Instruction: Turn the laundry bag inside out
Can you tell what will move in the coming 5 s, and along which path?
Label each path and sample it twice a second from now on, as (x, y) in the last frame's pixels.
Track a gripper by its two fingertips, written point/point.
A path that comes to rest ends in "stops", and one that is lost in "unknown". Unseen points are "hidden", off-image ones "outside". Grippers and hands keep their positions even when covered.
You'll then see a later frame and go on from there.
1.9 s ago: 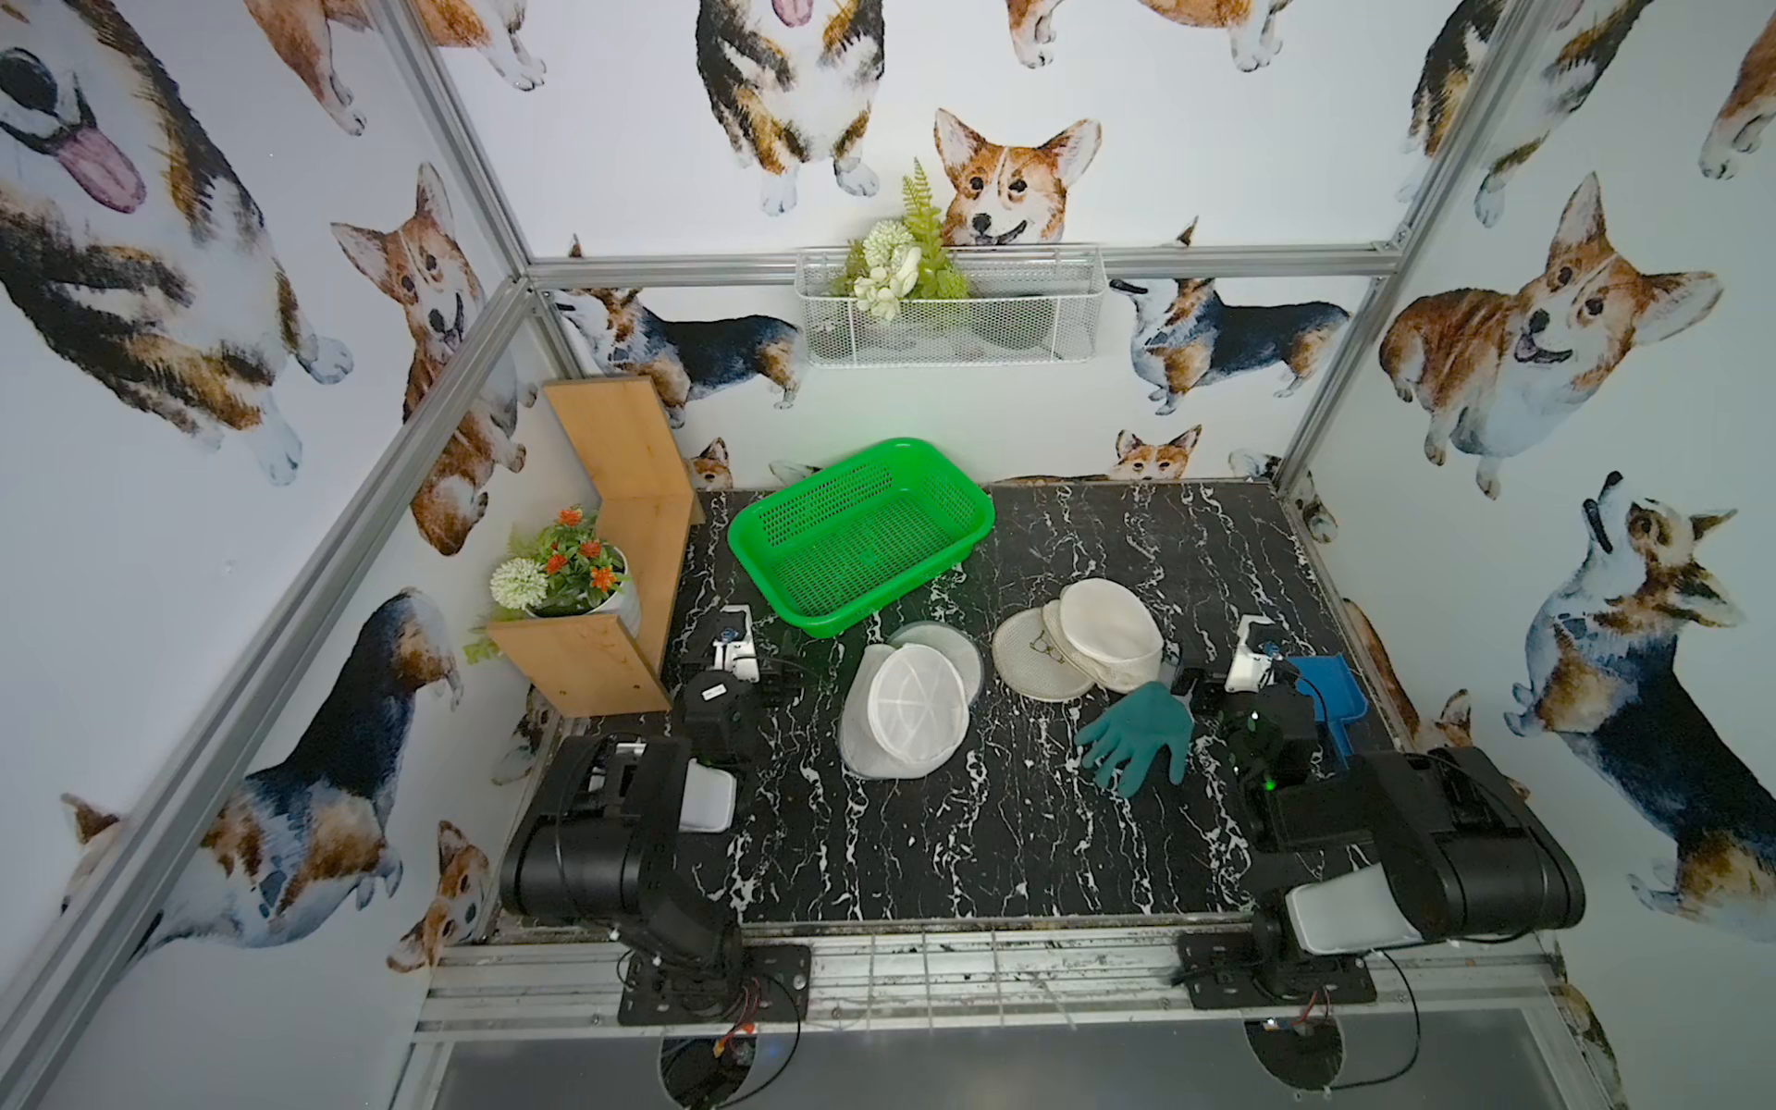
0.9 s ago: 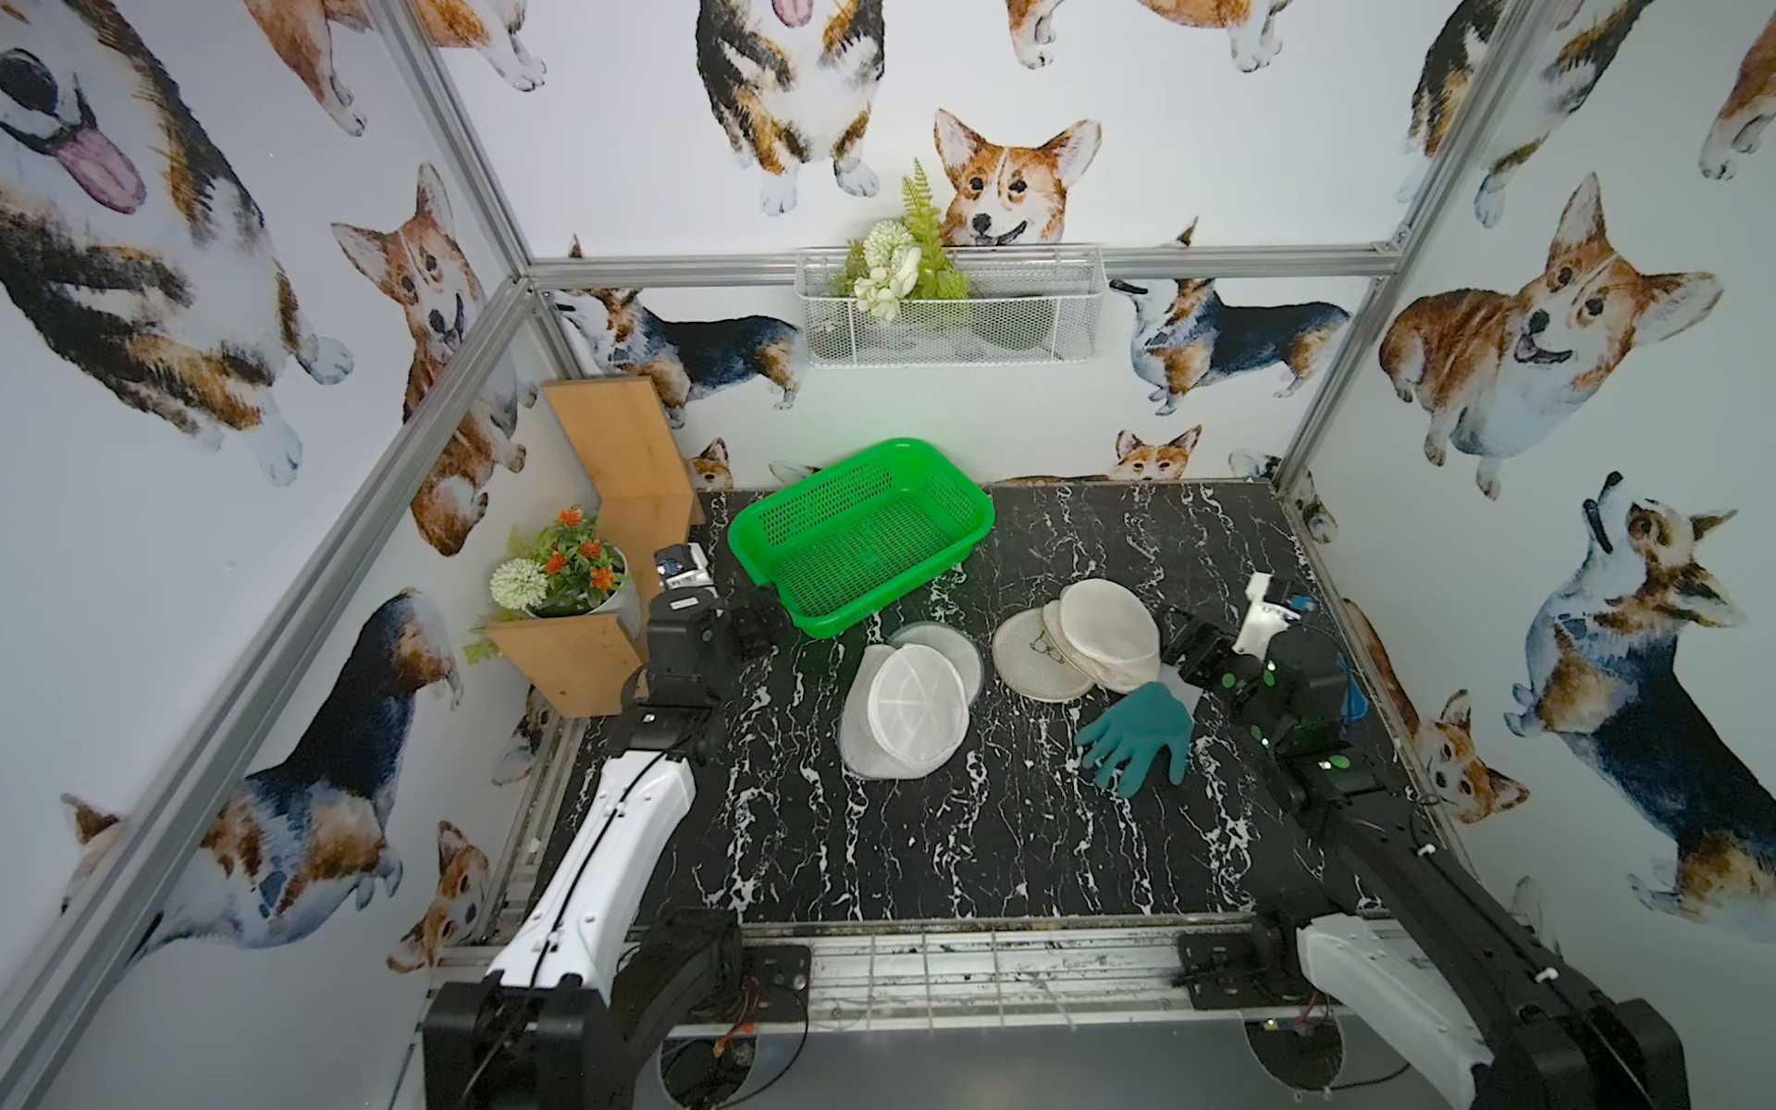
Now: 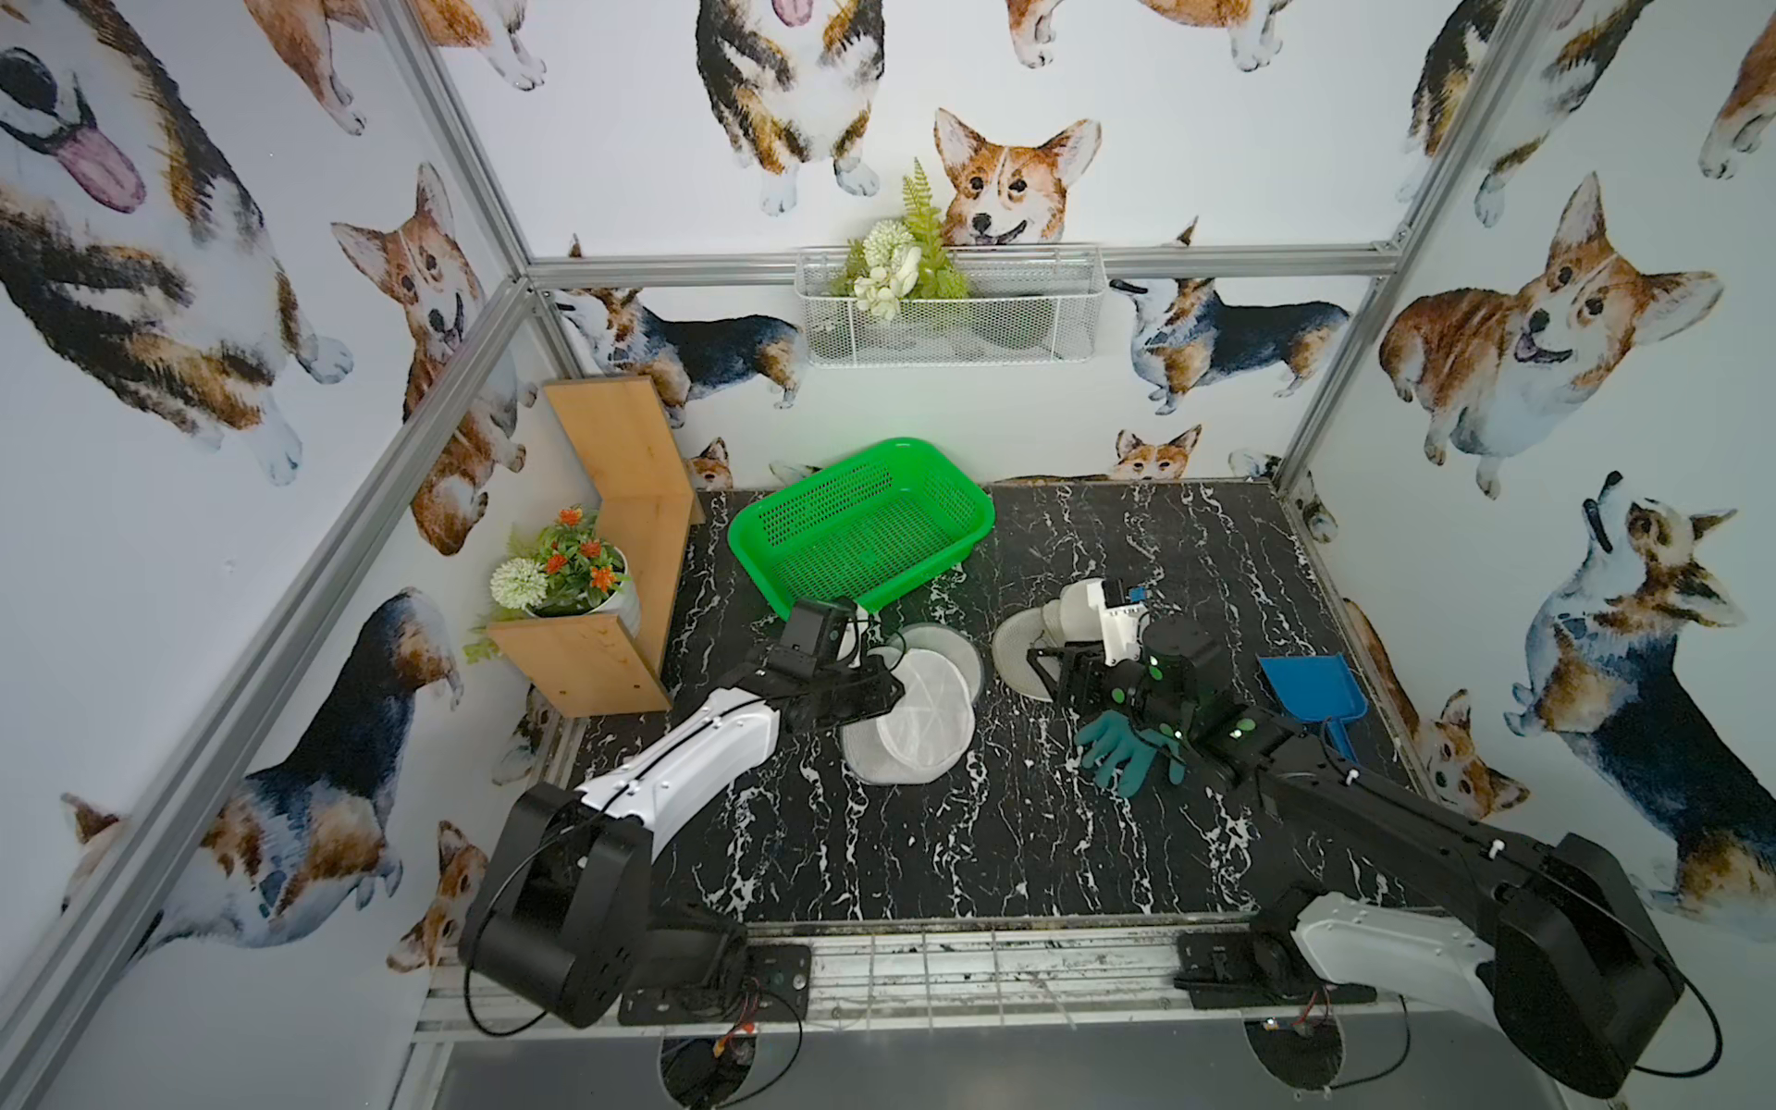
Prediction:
white mesh laundry bag: (910, 708) (917, 691) (920, 683) (914, 691) (911, 693) (938, 705) (936, 723) (934, 736) (949, 754) (971, 766) (993, 721)
robot's left gripper: (891, 694)/(903, 690) (907, 642)/(908, 640) (906, 636)/(907, 634) (886, 642)/(902, 609) (820, 544)/(885, 577) (953, 628)/(990, 717) (947, 624)/(978, 712) (924, 589)/(955, 655) (958, 633)/(970, 676) (984, 693)/(985, 697) (978, 650)/(980, 653)
robot's right gripper: (1031, 656)/(1065, 649) (984, 710)/(1015, 664) (944, 714)/(964, 670) (953, 681)/(955, 678) (998, 630)/(999, 628) (991, 649)/(992, 648) (993, 656)/(994, 654) (1000, 663)/(1002, 662) (1002, 695)/(1003, 692) (1023, 699)/(1023, 696) (1073, 653)/(1122, 608)

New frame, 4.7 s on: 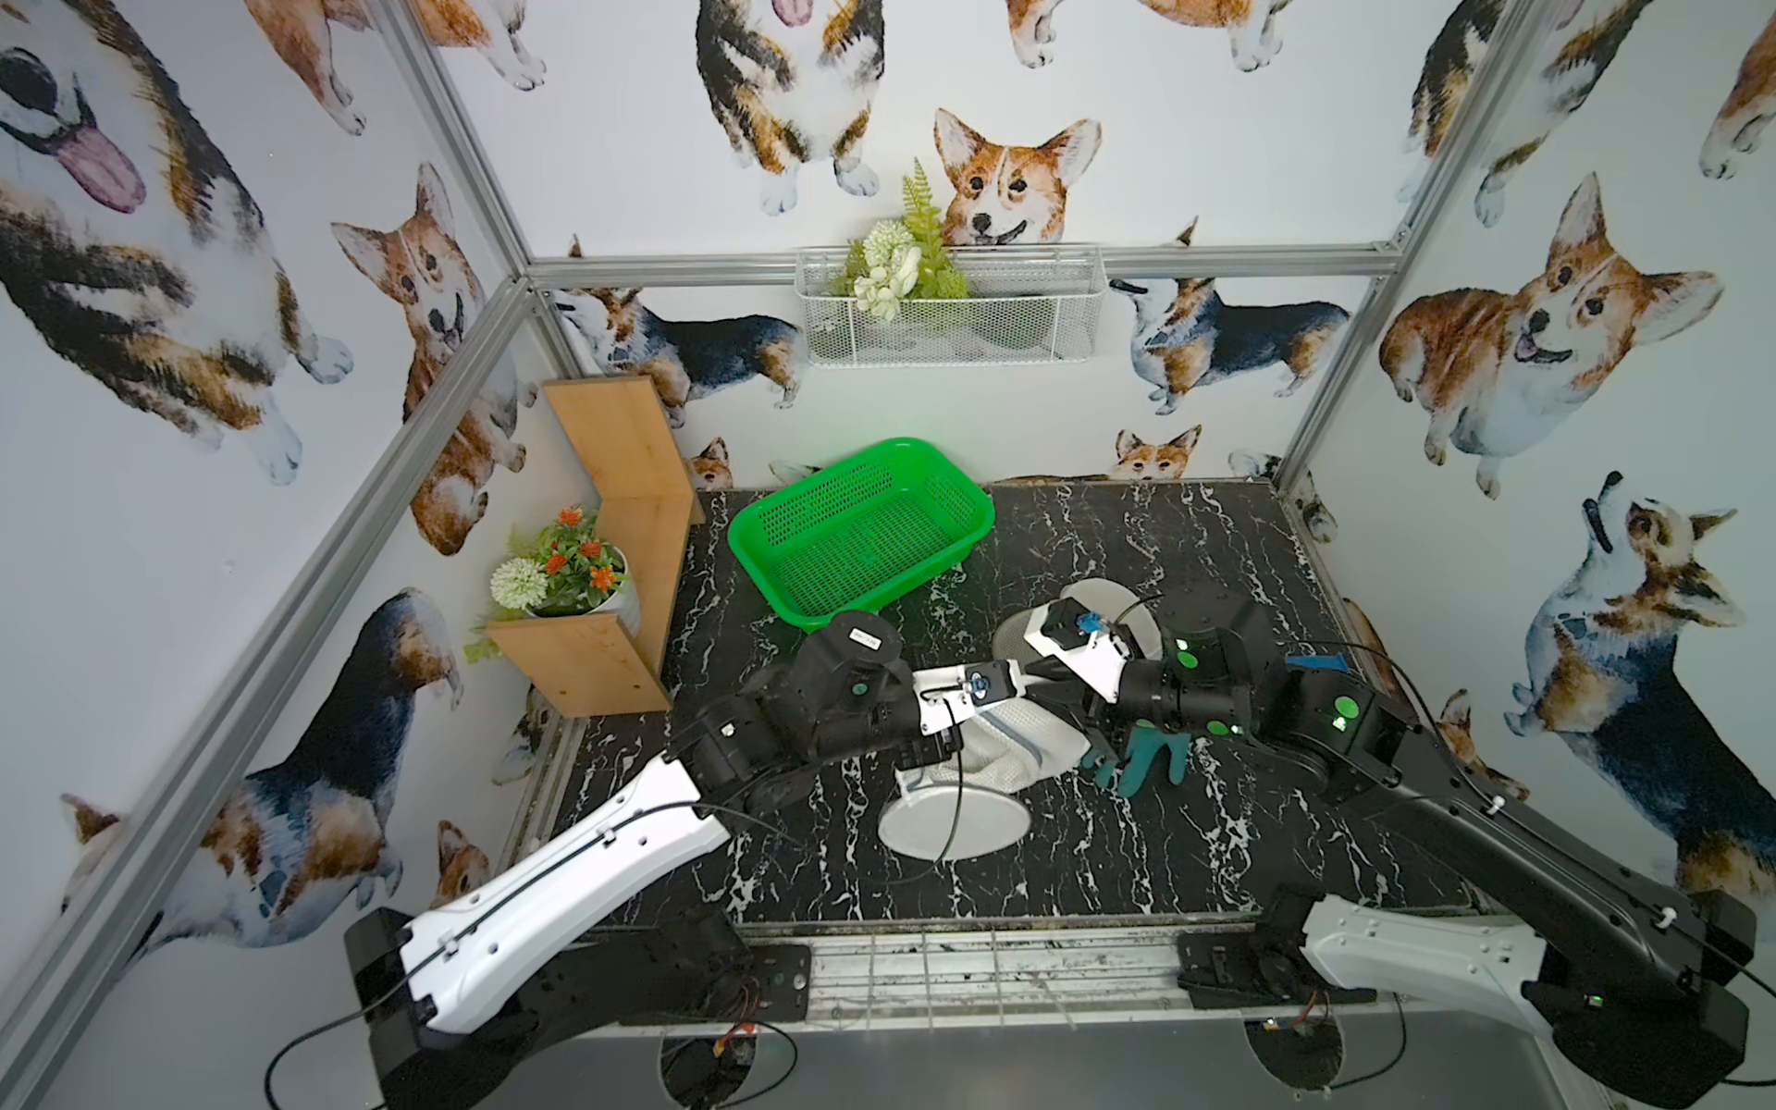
white mesh laundry bag: (980, 766) (1010, 713) (1052, 691) (1060, 683) (1035, 735) (1065, 702) (1086, 688) (1062, 729) (1057, 722) (1050, 736) (1036, 736)
robot's left gripper: (988, 689)/(989, 694) (987, 631)/(990, 634) (998, 621)/(1001, 623) (1017, 663)/(1019, 668) (1011, 697)/(1011, 701) (1016, 683)/(1018, 686) (1015, 667)/(1017, 670) (1008, 670)/(1010, 673) (990, 673)/(991, 676) stops
robot's right gripper: (1020, 694)/(1028, 672) (1071, 678)/(1113, 640) (1074, 625)/(1074, 625) (1093, 569)/(1095, 568) (1049, 645)/(1052, 642) (1091, 659)/(1122, 647) (1137, 593)/(1179, 567) (1097, 676)/(1124, 658) (1128, 663)/(1156, 634) (1084, 660)/(1095, 635) (1060, 691)/(1064, 676)

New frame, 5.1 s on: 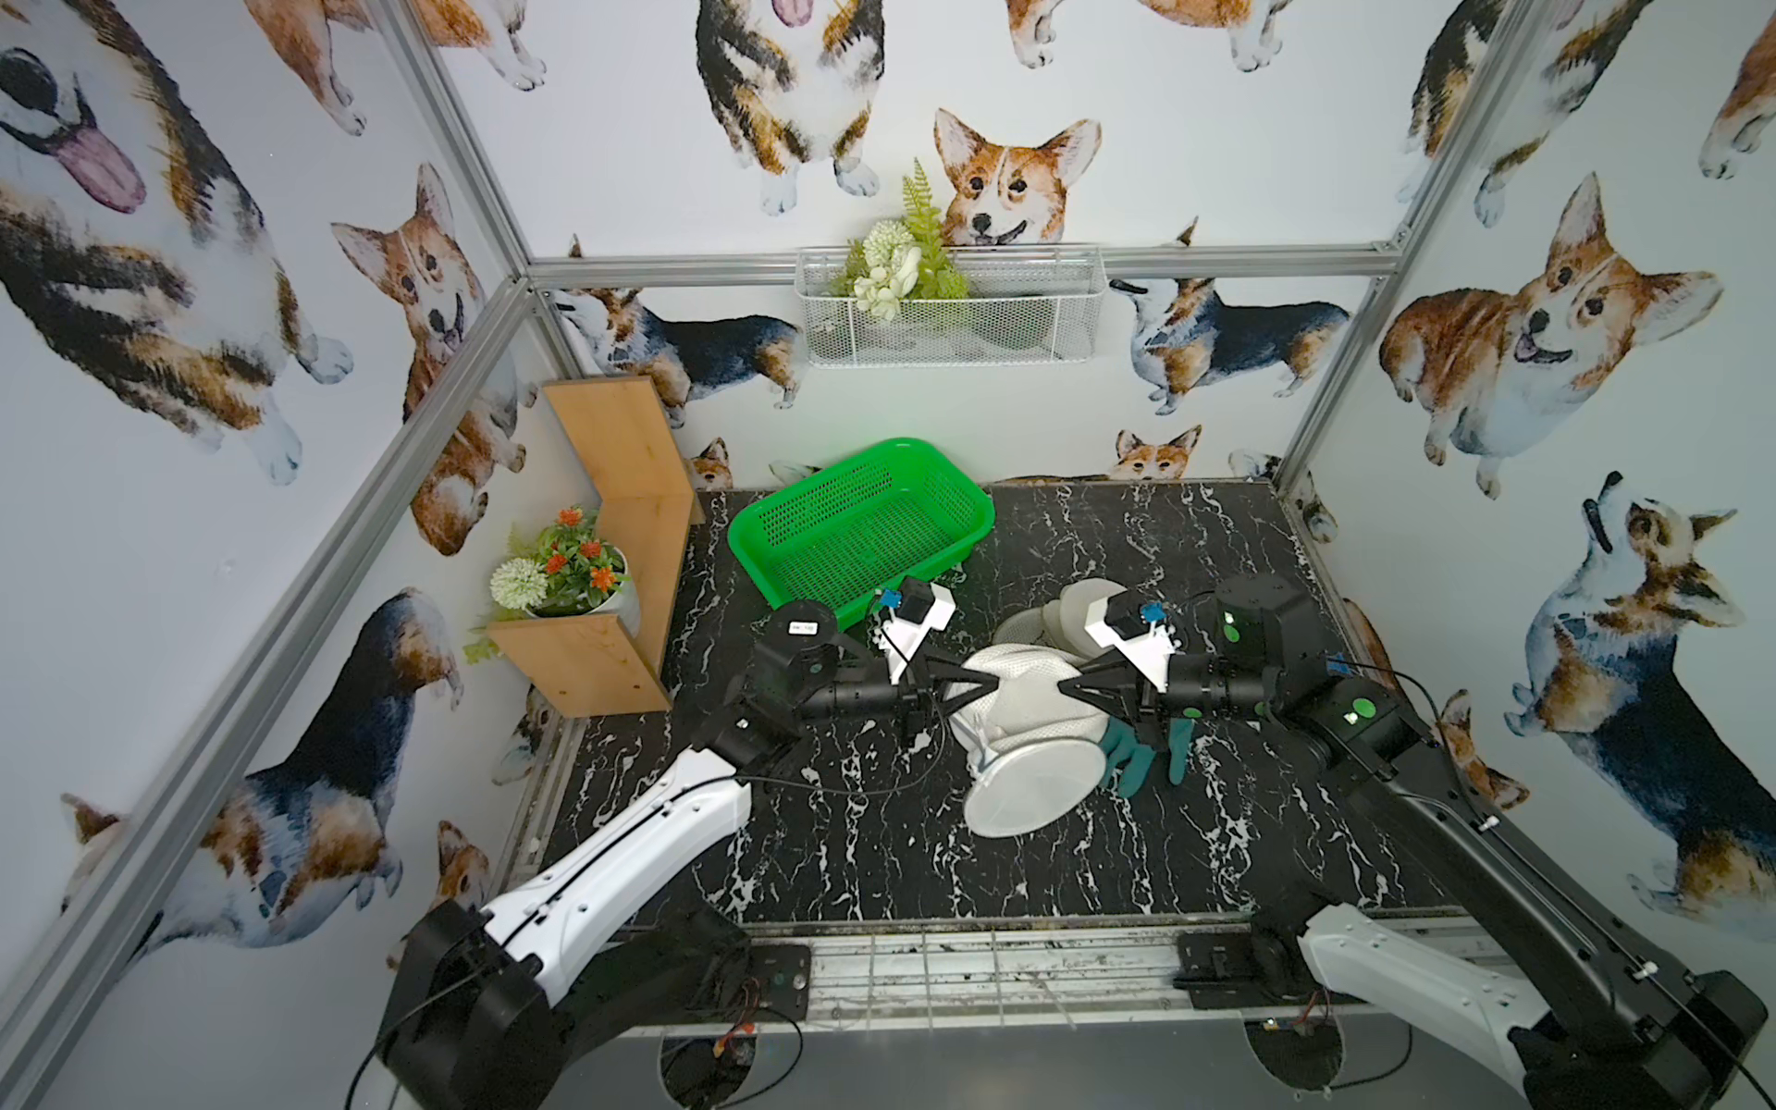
white mesh laundry bag: (1032, 735) (1041, 746) (1052, 733) (1051, 706) (1038, 665) (1043, 642) (1026, 654) (1008, 671) (1019, 676) (1042, 668) (1041, 688)
robot's left gripper: (996, 680)/(997, 682) (972, 663)/(988, 694) (961, 658)/(962, 659) (958, 643)/(960, 645) (855, 573)/(908, 580) (960, 611)/(1001, 624) (973, 618)/(973, 618) (949, 612)/(950, 612) (986, 667)/(988, 668) (884, 581)/(933, 597) (1006, 594)/(1033, 660)
robot's right gripper: (1060, 687)/(1061, 681) (1071, 692)/(1071, 689) (1084, 700)/(1084, 697) (1090, 657)/(1090, 654) (1093, 607)/(1095, 606) (1086, 602)/(1087, 601) (1089, 607)/(1090, 606) (1075, 657)/(1076, 654) (1059, 620)/(1060, 618) (1078, 623)/(1080, 621) (1063, 648)/(1065, 646)

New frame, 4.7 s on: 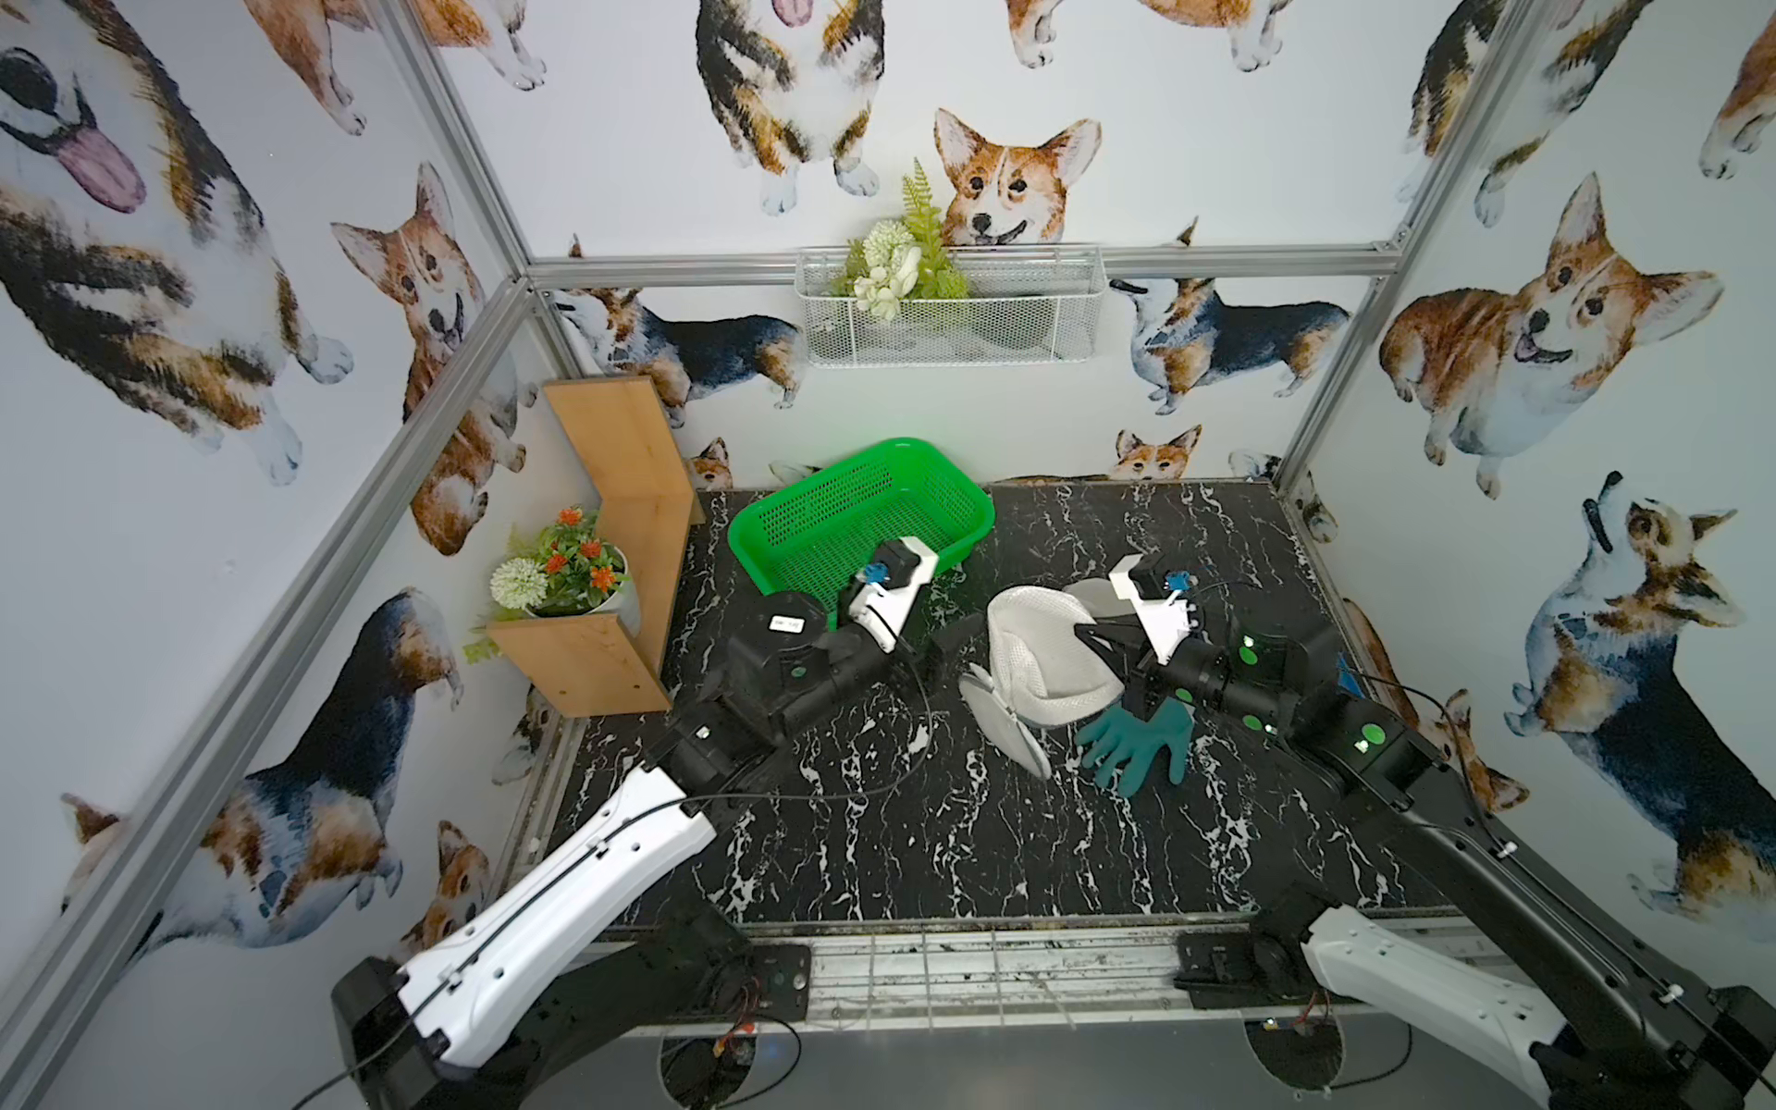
white mesh laundry bag: (1043, 669) (1040, 701) (1041, 718) (1045, 699) (1055, 691) (1058, 686) (1052, 679) (1024, 622) (1027, 583) (1026, 552) (1015, 535)
robot's left gripper: (933, 576)/(981, 618) (1023, 617)/(1038, 672) (1040, 659)/(1041, 664) (1022, 642)/(1023, 645) (1020, 621)/(1023, 623) (1020, 626)/(1022, 629) (1015, 627)/(1017, 630) (1015, 564)/(1017, 567) (994, 513)/(996, 513) (994, 496)/(995, 495) (993, 477)/(994, 476)
robot's right gripper: (1076, 630)/(1078, 628) (1062, 659)/(1063, 656) (1058, 657)/(1058, 654) (1084, 617)/(1114, 590) (1094, 631)/(1117, 632) (1102, 623)/(1124, 624) (1145, 600)/(1147, 600) (1104, 617)/(1127, 621) (1116, 640)/(1142, 616) (1056, 599)/(1073, 583) (1033, 601)/(1034, 600)

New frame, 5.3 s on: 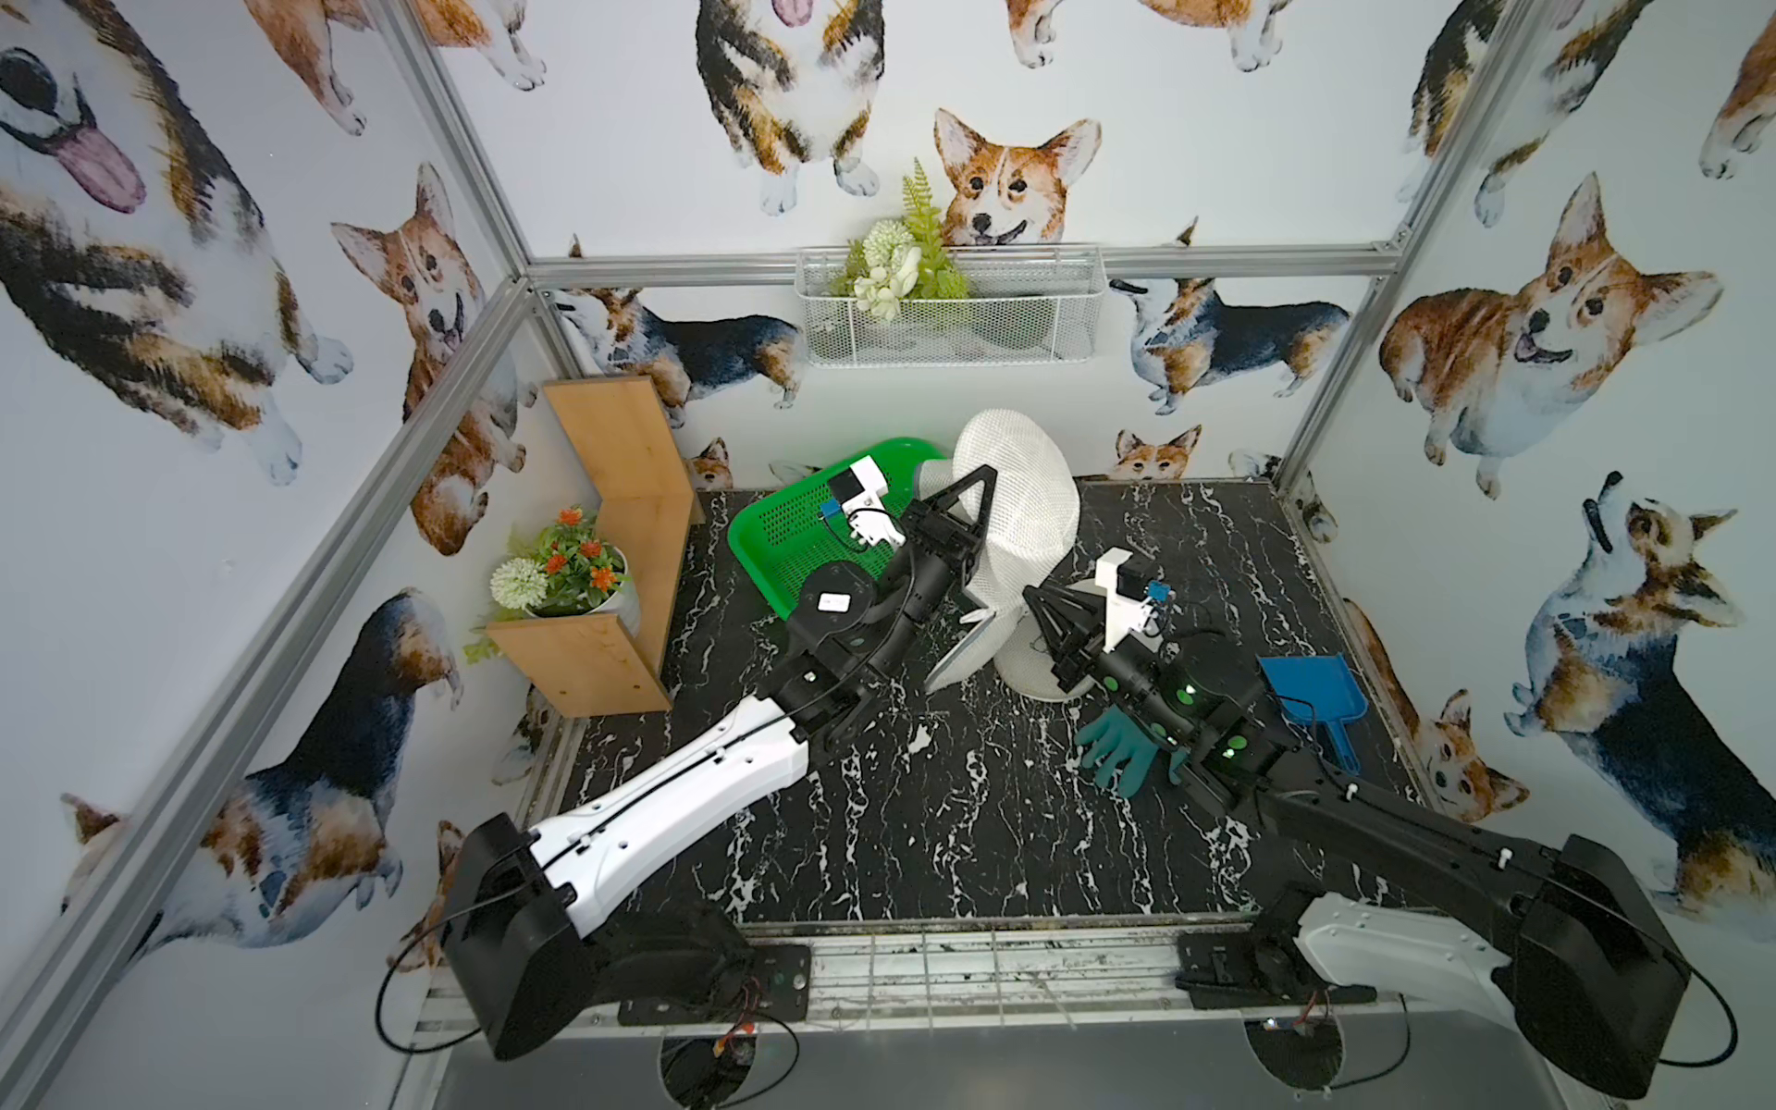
white mesh laundry bag: (1005, 530) (995, 564) (985, 598) (986, 595) (1001, 642) (995, 630) (993, 634) (995, 653) stops
robot's left gripper: (991, 473)/(991, 471) (954, 529)/(955, 527) (954, 540)/(954, 538) (951, 553)/(951, 550) (945, 590)/(946, 551) (803, 577)/(861, 553) (932, 680)/(975, 716) (968, 667)/(1006, 709) (1001, 685)/(1017, 707) (1006, 682)/(1008, 684) (995, 653)/(997, 655)
robot's right gripper: (1028, 591)/(1036, 585) (1065, 618)/(1100, 582) (1027, 596)/(1044, 569) (1033, 587)/(1038, 579) (1040, 606)/(1042, 603) (1054, 578)/(1057, 576) (1046, 597)/(1048, 595) (1046, 615)/(1048, 612) (1035, 606)/(1037, 604) (1036, 604)/(1038, 602) (1079, 597)/(1113, 588)

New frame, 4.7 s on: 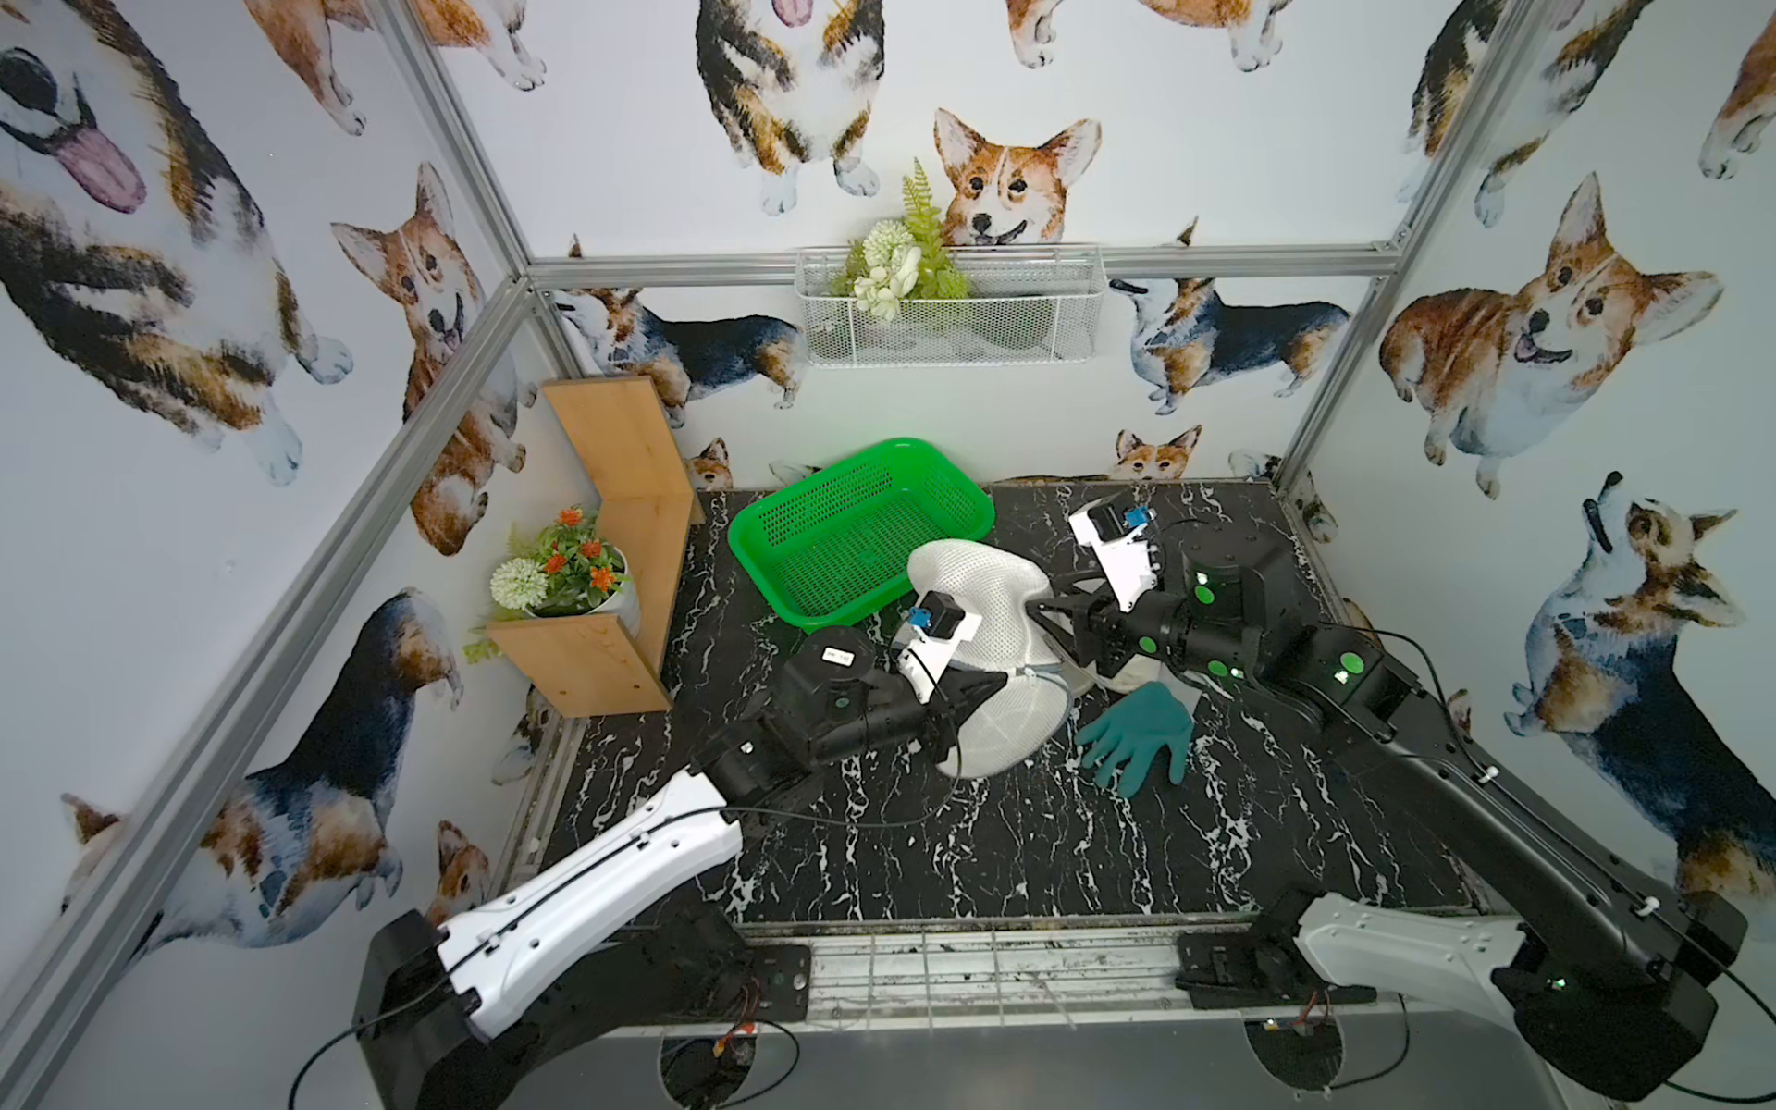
white mesh laundry bag: (985, 655) (987, 649) (990, 643) (989, 640) (985, 636) (978, 631) (985, 632) (994, 634) (1004, 639) (1014, 654) (1032, 659)
robot's left gripper: (1002, 674)/(1004, 676) (995, 639)/(997, 640) (1000, 628)/(1002, 629) (1008, 625)/(1010, 626) (1010, 625)/(1012, 626) (1013, 620)/(1015, 621) (1009, 625)/(1011, 626) (988, 627)/(990, 629) (962, 631)/(1008, 656) (952, 647)/(991, 669) (1007, 618)/(1052, 665)
robot's right gripper: (1031, 606)/(1060, 583) (1076, 624)/(1089, 622) (1041, 621)/(1046, 626) (1035, 617)/(1038, 621) (1035, 614)/(1039, 618) (1028, 611)/(1031, 613) (1038, 615)/(1038, 616) (1075, 611)/(1076, 611) (1073, 587)/(1074, 587) (1081, 589)/(1082, 589) (1047, 627)/(1048, 626)

